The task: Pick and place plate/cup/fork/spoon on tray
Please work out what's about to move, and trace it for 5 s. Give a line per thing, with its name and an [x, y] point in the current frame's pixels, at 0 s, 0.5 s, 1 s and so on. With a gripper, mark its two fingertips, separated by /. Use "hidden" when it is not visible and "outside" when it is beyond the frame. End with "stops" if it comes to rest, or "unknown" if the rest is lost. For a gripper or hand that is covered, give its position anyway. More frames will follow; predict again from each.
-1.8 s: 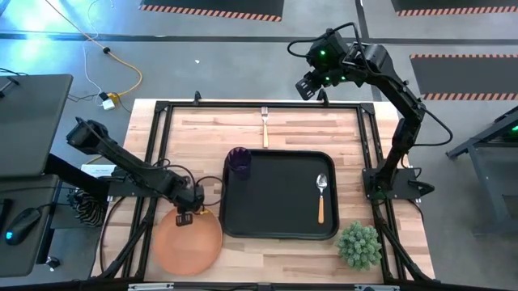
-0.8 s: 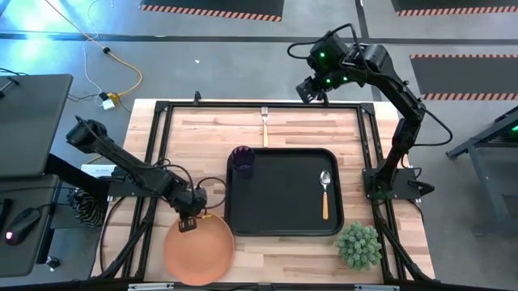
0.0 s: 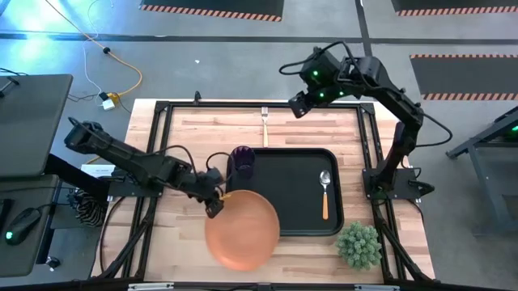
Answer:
orange plate: [242, 230] [265, 221] [278, 211] [290, 201] [285, 196] [285, 196] [286, 195] [286, 191] stops
robot's left gripper: [223, 202]/[223, 202] [246, 192]/[246, 192] [265, 177]/[265, 177] [270, 175]/[270, 175] [272, 166]/[272, 166] [280, 163]/[280, 163] [280, 164]/[280, 164] [280, 160]/[280, 161] [279, 159]/[279, 160] stops

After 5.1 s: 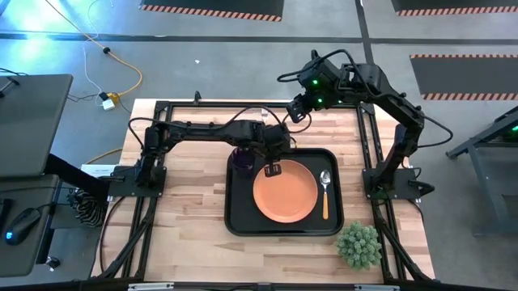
robot's left gripper: [279, 155]/[279, 158] [276, 143]/[276, 147] [261, 128]/[262, 131] [236, 132]/[238, 134] [225, 141]/[228, 143] [225, 139]/[228, 142] [230, 143]/[235, 148] [232, 147]/[236, 152] [233, 148]/[235, 150] stops
robot's right gripper: [293, 104]/[299, 100] [300, 83]/[305, 78] [321, 86]/[326, 80] [313, 113]/[316, 107] [300, 125]/[303, 120] [298, 123]/[303, 119] stops

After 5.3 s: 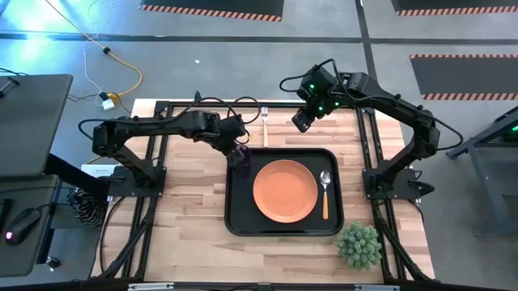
robot's left gripper: [232, 146]/[233, 147] [235, 143]/[235, 144] [238, 135]/[238, 136] [230, 129]/[230, 131] [220, 135]/[221, 136] [222, 142]/[222, 143] stops
robot's right gripper: [296, 119]/[301, 114] [296, 118]/[300, 114] [296, 118]/[300, 114] [301, 139]/[306, 134] [306, 177]/[311, 172] [310, 201]/[315, 196] [315, 218]/[319, 213] [315, 214]/[319, 209] [315, 207]/[320, 202] [310, 204]/[315, 200] [311, 206]/[316, 202]

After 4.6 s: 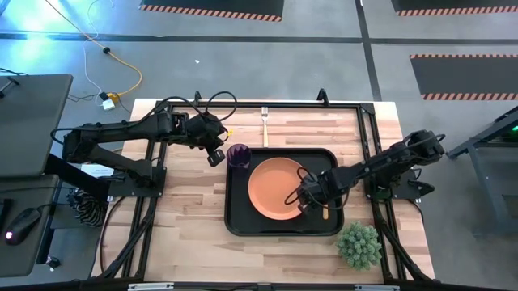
robot's left gripper: [222, 142]/[223, 143] [222, 141]/[223, 143] [221, 135]/[222, 136] [217, 127]/[217, 128] [212, 113]/[212, 114] [206, 106]/[207, 107] stops
robot's right gripper: [310, 204]/[315, 200] [311, 202]/[317, 198] [303, 172]/[309, 170] [290, 134]/[298, 132] [279, 70]/[286, 68] [284, 54]/[293, 52] [271, 91]/[279, 90] [263, 115]/[271, 114] [262, 129]/[270, 127] [262, 134]/[270, 131] [263, 134]/[269, 132]

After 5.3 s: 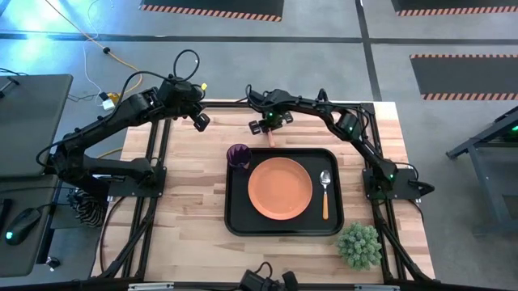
fork with peach handle: [268, 127] [270, 127] [270, 123] [274, 106] [295, 114] [316, 121] [333, 133] [333, 158] [327, 179] [321, 188] [317, 194]
robot's right gripper: [266, 133]/[269, 132] [268, 132]/[269, 132] [268, 127]/[269, 126] [272, 109]/[273, 109] [290, 100]/[292, 99] [310, 101]/[312, 101] [333, 128]/[334, 128] [331, 153]/[332, 153] [323, 178]/[324, 178] [317, 192]/[319, 192] [317, 194]/[318, 194]

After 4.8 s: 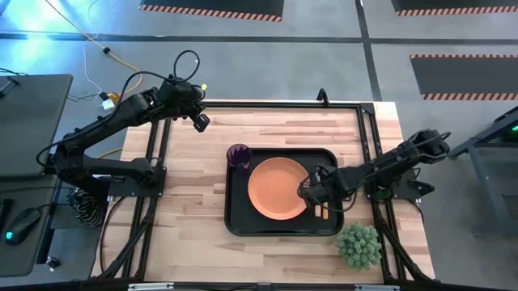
robot's right gripper: [316, 194]/[318, 194] [315, 196]/[316, 197] [316, 197]/[317, 197] [314, 199]/[315, 199] [314, 197]/[316, 197] [314, 199]/[316, 199] [315, 200]/[317, 200] [314, 200]/[318, 200] [319, 197]/[323, 197] [323, 198]/[327, 199] [323, 200]/[326, 200]

